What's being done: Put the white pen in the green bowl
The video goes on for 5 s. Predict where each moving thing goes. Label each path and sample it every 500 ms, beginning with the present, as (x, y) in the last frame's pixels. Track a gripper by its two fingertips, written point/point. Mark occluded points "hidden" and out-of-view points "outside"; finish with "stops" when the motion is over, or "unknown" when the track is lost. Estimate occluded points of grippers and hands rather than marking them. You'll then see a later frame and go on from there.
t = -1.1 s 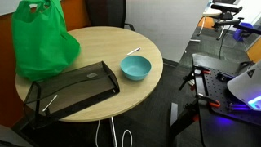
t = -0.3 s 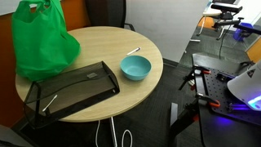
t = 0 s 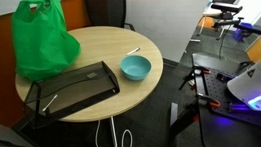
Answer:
gripper: outside (147, 8)/(136, 11) (145, 20)/(131, 21) (147, 16)/(132, 16) (147, 21)/(133, 20) (144, 37)/(131, 35) (141, 45)/(131, 43) (139, 48)/(133, 47) (139, 49)/(133, 47) (137, 50)/(133, 49) (136, 51)/(133, 50)

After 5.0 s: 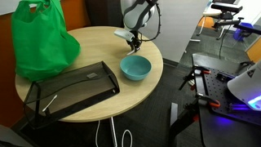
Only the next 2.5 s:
white pen: (134, 51) (133, 50) (129, 40) (130, 48) (132, 59) (134, 70)
gripper: (136, 51)/(133, 50) (134, 50)/(133, 49) (130, 39)/(129, 39) (131, 47)/(129, 46) (132, 57)/(130, 57) (137, 63)/(134, 63)

